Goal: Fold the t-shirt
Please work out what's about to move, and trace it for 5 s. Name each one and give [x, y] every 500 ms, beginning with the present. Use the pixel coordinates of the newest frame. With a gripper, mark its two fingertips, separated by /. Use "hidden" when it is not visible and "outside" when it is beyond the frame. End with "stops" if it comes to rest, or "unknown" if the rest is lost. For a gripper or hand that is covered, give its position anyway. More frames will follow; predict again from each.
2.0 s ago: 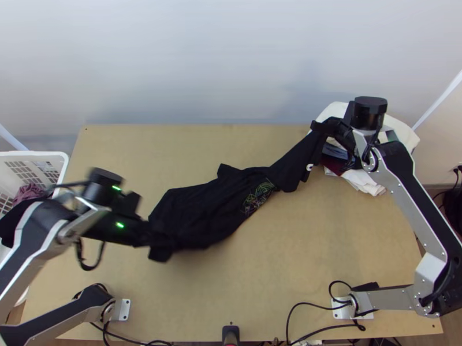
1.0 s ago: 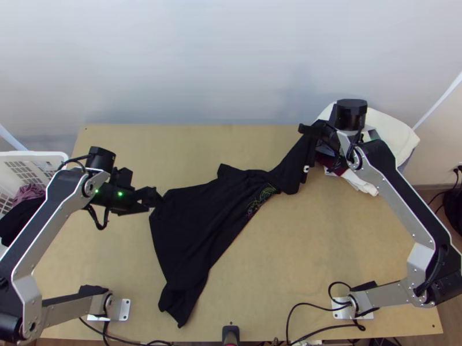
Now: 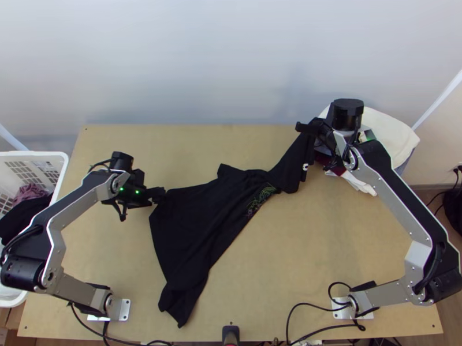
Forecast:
black t-shirt: [215, 217] [215, 217] [204, 197] [208, 199] [209, 202] [209, 202] [209, 202] [209, 202] [209, 202] [209, 193] [206, 175]
robot's left gripper: [162, 203]/[162, 203] [168, 206]/[168, 206] [147, 157]/[147, 157] [133, 174]/[156, 165] [164, 220]/[164, 220] [144, 197]/[144, 197] [148, 197]/[148, 197] [149, 203]/[149, 203] [161, 207]/[161, 207] [162, 206]/[162, 206] [129, 152]/[129, 152]

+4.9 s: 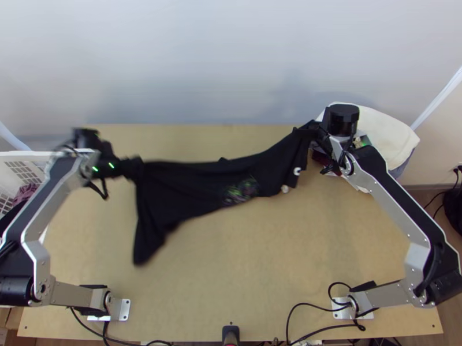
black t-shirt: [209, 185] [215, 147] [226, 160] [224, 185] [220, 192] [220, 192] [220, 192] [220, 192] [220, 192] [222, 189] [217, 177]
robot's left gripper: [138, 167]/[138, 167] [107, 118]/[107, 118] [137, 177]/[137, 177] [165, 239]/[165, 239] [161, 240]/[161, 240] [158, 253]/[158, 253] [164, 254]/[164, 254] [169, 257]/[169, 257] [176, 255]/[176, 255] [171, 237]/[171, 237] [123, 176]/[149, 169]
robot's right gripper: [313, 119]/[313, 119] [332, 62]/[332, 62] [331, 91]/[331, 91] [326, 110]/[326, 110] [326, 111]/[326, 111] [322, 111]/[322, 111] [322, 111]/[322, 111] [322, 111]/[322, 111] [324, 110]/[324, 110] [324, 111]/[324, 111] [322, 130]/[322, 130]

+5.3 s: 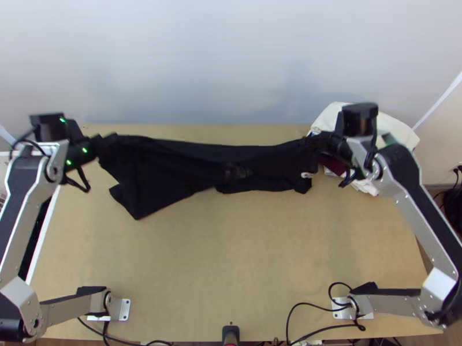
black t-shirt: [206, 167] [206, 112] [209, 81] [236, 142] [225, 233] [216, 236] [214, 227] [204, 196] stops
robot's left gripper: [98, 146]/[124, 133] [37, 79]/[65, 60] outside/[16, 22] outside outside [93, 182]/[109, 174] [107, 161]/[128, 149] [119, 130]/[119, 130] [110, 120]/[110, 120] [95, 117]/[95, 117] [108, 168]/[108, 168]
robot's right gripper: [322, 133]/[322, 133] [366, 37]/[366, 37] outside outside outside [315, 156]/[315, 156] [304, 134]/[304, 134] [297, 112]/[297, 112] [293, 95]/[293, 95] [325, 114]/[325, 114] [331, 172]/[331, 172]

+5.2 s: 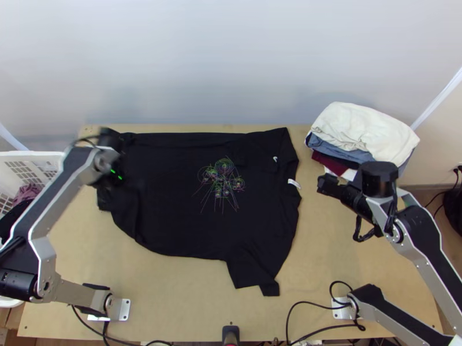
black t-shirt: [204, 197] [204, 197] [204, 197] [204, 197] [204, 197] [204, 197] [204, 197] [205, 196] [206, 183] [208, 161] [211, 137]
robot's left gripper: [124, 187]/[124, 187] [135, 192]/[135, 192] [138, 194]/[138, 194] [134, 191]/[134, 191] [127, 186]/[127, 186] [104, 182]/[133, 185] [97, 184]/[126, 186] [92, 184]/[122, 186] [72, 172]/[103, 164] [49, 143]/[71, 134] [3, 105]/[37, 85]
robot's right gripper: [330, 180]/[330, 180] [329, 189]/[329, 189] [330, 193]/[330, 193] [329, 198]/[329, 198] [311, 228]/[311, 228] [304, 232]/[304, 232] [294, 237]/[294, 237] [284, 234]/[284, 234] [292, 209]/[292, 209] [318, 148]/[318, 148] [324, 90]/[324, 90]

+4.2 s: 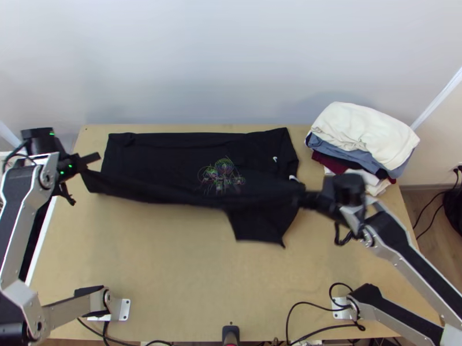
black t-shirt: [206, 175] [209, 151] [210, 122] [208, 94] [210, 105] [216, 156] [222, 207] [227, 232] [231, 239] [226, 224] [220, 211]
robot's left gripper: [64, 165]/[95, 154] [40, 124]/[51, 119] [1, 90]/[34, 70] [19, 36]/[19, 36] [4, 23]/[37, 2] outside outside [9, 148]/[43, 132] [86, 163]/[112, 154] [95, 144]/[118, 134] [91, 132]/[98, 129]
robot's right gripper: [299, 188]/[299, 188] [322, 125]/[322, 125] [336, 56]/[336, 56] outside outside outside outside [385, 130]/[385, 130] [329, 150]/[329, 150] [315, 127]/[315, 127] [295, 120]/[295, 120]

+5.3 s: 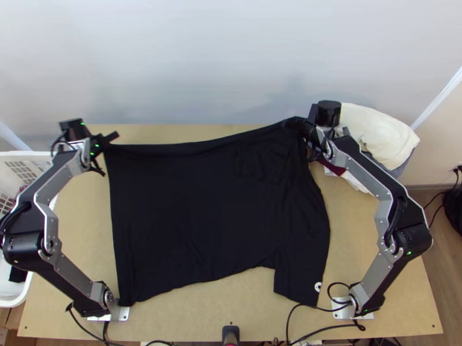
black t-shirt: [220, 210] [220, 212] [220, 214] [221, 218] [221, 221] stops
robot's left gripper: [102, 138]/[109, 134] [103, 148]/[126, 137] [90, 162]/[113, 149] [90, 176]/[113, 162] [91, 187]/[115, 175] [97, 197]/[121, 187] [111, 203]/[111, 203] [112, 212]/[112, 212] [109, 205]/[109, 205] stops
robot's right gripper: [294, 116]/[294, 116] [296, 117]/[296, 117] [298, 122]/[298, 122] [301, 129]/[301, 129] [306, 142]/[306, 142] [307, 161]/[307, 161] [309, 160]/[309, 160] [315, 164]/[315, 164] [334, 210]/[334, 210] [332, 239]/[332, 239] [329, 242]/[329, 242]

